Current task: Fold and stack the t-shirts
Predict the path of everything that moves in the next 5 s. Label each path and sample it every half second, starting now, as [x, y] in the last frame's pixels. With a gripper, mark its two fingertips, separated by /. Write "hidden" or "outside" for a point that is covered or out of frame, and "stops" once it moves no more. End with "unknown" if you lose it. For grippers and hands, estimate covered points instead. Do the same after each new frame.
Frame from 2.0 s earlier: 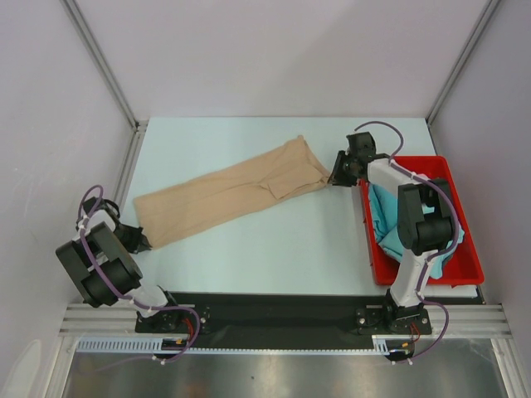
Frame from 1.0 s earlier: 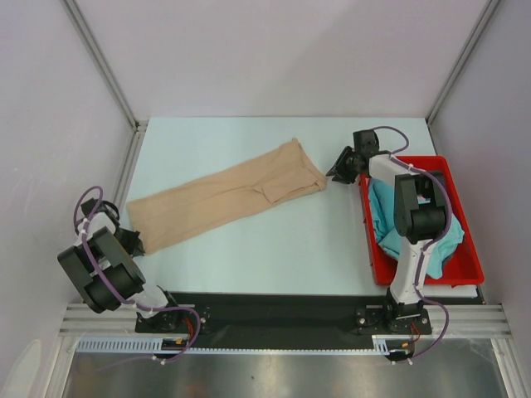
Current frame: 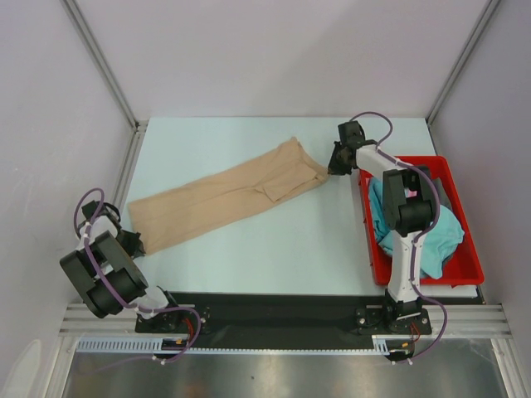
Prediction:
tan t-shirt: [227, 195] [227, 195] [227, 195] [227, 195] [227, 195] [227, 195] [227, 195] [227, 195] [227, 195] [236, 188] [236, 187]
robot's left gripper: [142, 255]/[142, 255] [142, 255]/[142, 255] [142, 255]/[142, 255] [142, 255]/[142, 255] [142, 255]/[142, 255] [143, 257]/[143, 255] [145, 265]/[155, 243] [162, 250]/[175, 234] [162, 227]/[176, 214] [183, 203]/[200, 195] [171, 192]/[189, 185]
robot's right gripper: [331, 173]/[332, 173] [328, 170]/[339, 173] [315, 179]/[322, 181] [317, 183]/[322, 184] [324, 179]/[324, 179] [324, 177]/[329, 178] [315, 171]/[332, 182] [315, 182]/[323, 192] [318, 177]/[318, 177] [315, 139]/[321, 142] [288, 169]/[304, 181]

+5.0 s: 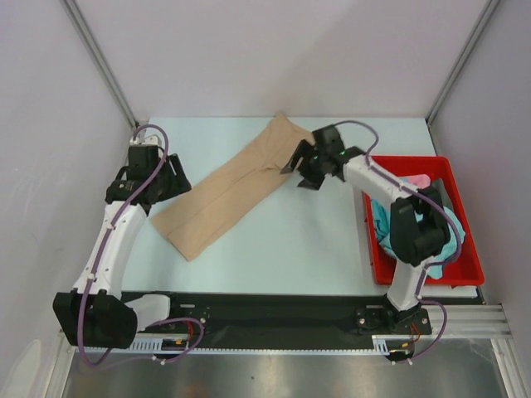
tan t-shirt: [236, 187] [236, 187] [236, 187] [237, 188] [242, 193] [264, 212] [268, 215] [268, 216] [268, 216] [268, 212] [269, 209]
robot's left gripper: [170, 192]/[189, 185] [163, 189]/[182, 182] [162, 190]/[182, 183] [162, 190]/[182, 183] [164, 195]/[184, 188] [195, 223]/[214, 219] [212, 202]/[231, 199] [213, 208]/[231, 206] [213, 211]/[231, 209] [213, 212]/[231, 210] [215, 239]/[232, 236]
robot's right gripper: [281, 173]/[297, 185] [207, 240]/[216, 248] [194, 249]/[202, 256] [191, 252]/[197, 258] [218, 265]/[218, 265] [290, 295]/[291, 295] [300, 208]/[322, 213] [300, 147]/[312, 152] [295, 144]/[305, 148] [295, 138]/[298, 140] [305, 140]/[324, 147]

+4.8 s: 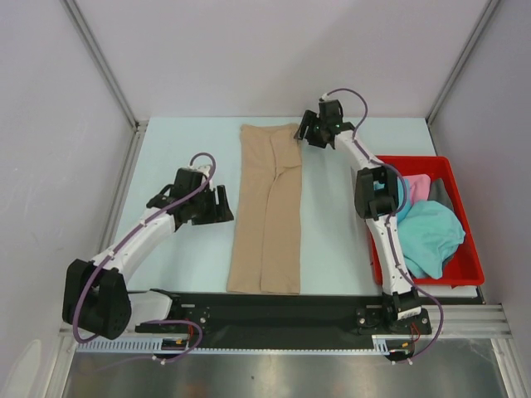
tan t-shirt: [269, 209] [269, 209] [269, 209] [269, 209] [269, 210] [270, 206] [270, 186] [270, 179] stops
robot's left gripper: [214, 220]/[233, 218] [217, 272]/[233, 267] [223, 284]/[235, 279] [226, 285]/[234, 281] [233, 288]/[233, 288] [237, 280]/[237, 280] [241, 203]/[241, 203] [243, 183]/[243, 183] [244, 179]/[244, 179] [227, 176]/[242, 170] [226, 184]/[238, 183]
robot's right gripper: [296, 137]/[310, 142] [310, 199]/[323, 203] [297, 282]/[310, 287] [296, 283]/[305, 287] [299, 291]/[299, 291] [302, 273]/[302, 273] [297, 203]/[297, 203] [297, 185]/[297, 185] [298, 181]/[298, 181] [302, 172]/[309, 178] [266, 182]/[273, 184]

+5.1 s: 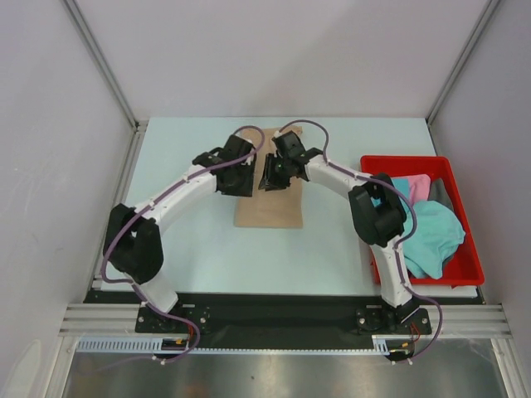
robot's left gripper: [237, 193]/[248, 194] [233, 192]/[243, 197] [249, 190]/[260, 197] [254, 186]/[273, 200] [277, 175]/[296, 190] [246, 190]/[267, 202] [207, 214]/[230, 212] [218, 237]/[232, 223] [228, 236]/[238, 220] [235, 230]/[240, 221] [238, 226]/[239, 224]
robot's right gripper: [261, 187]/[266, 189] [277, 183]/[282, 184] [277, 185]/[287, 188] [290, 196]/[312, 200] [307, 202]/[324, 204] [307, 212]/[330, 217] [300, 214]/[319, 223] [297, 222]/[309, 228] [295, 220]/[307, 227] stops

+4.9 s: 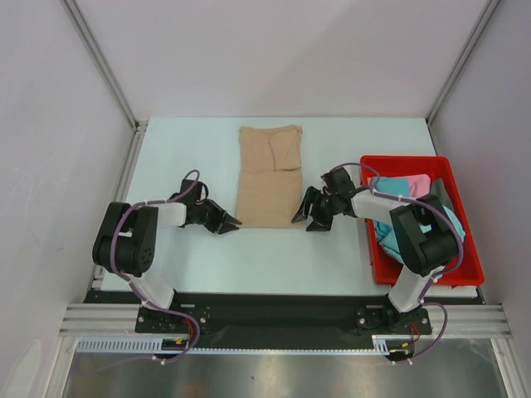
tan t-shirt: [270, 177] [270, 177] [270, 178] [272, 207] [279, 228] [275, 206] [275, 199] [275, 196] stops
robot's left gripper: [238, 227]/[240, 223] [240, 224]/[240, 224] [239, 226]/[239, 226] [241, 261]/[241, 261] [247, 286]/[247, 286] [240, 223]/[240, 223] [237, 186]/[237, 186] [237, 181]/[237, 181] [239, 175]/[239, 175] [228, 167]/[237, 161] [252, 175]/[255, 174]
robot's right gripper: [293, 221]/[306, 229] [291, 220]/[301, 227] [297, 226]/[297, 226] [310, 255]/[310, 255] [321, 277]/[321, 277] [312, 214]/[312, 214] [301, 175]/[301, 175] [296, 168]/[296, 168] [296, 166]/[296, 166] [295, 152]/[301, 157] [294, 159]/[299, 162]

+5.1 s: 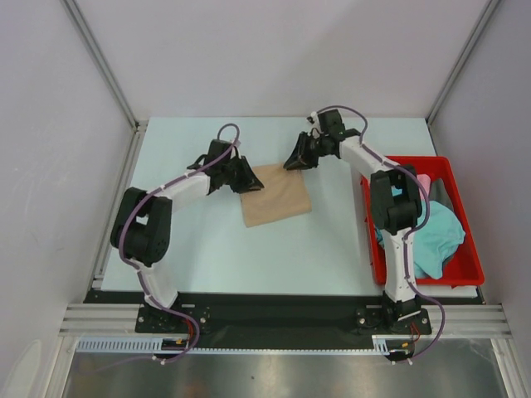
tan t-shirt: [274, 192] [274, 192] [272, 190] [271, 188] [271, 187] [270, 187] [271, 187] [271, 187] [271, 187] [269, 186] [240, 180]
robot's left gripper: [260, 187]/[262, 185] [265, 189]/[266, 188] [251, 175]/[251, 174] [245, 163]/[247, 161] [237, 160]/[243, 154] [226, 167]/[241, 159] [232, 175]/[249, 169] [235, 175]/[251, 169] [243, 175]/[251, 172] [243, 175]/[243, 175] [207, 161]/[207, 161]
robot's right gripper: [286, 167]/[288, 168] [283, 168]/[284, 169] [285, 159]/[287, 161] [287, 152]/[289, 155] [298, 143]/[301, 147] [286, 171]/[290, 174] [300, 182]/[306, 186] [313, 162]/[322, 168] [321, 183]/[330, 189] [321, 188]/[330, 195] [313, 206]/[322, 211]

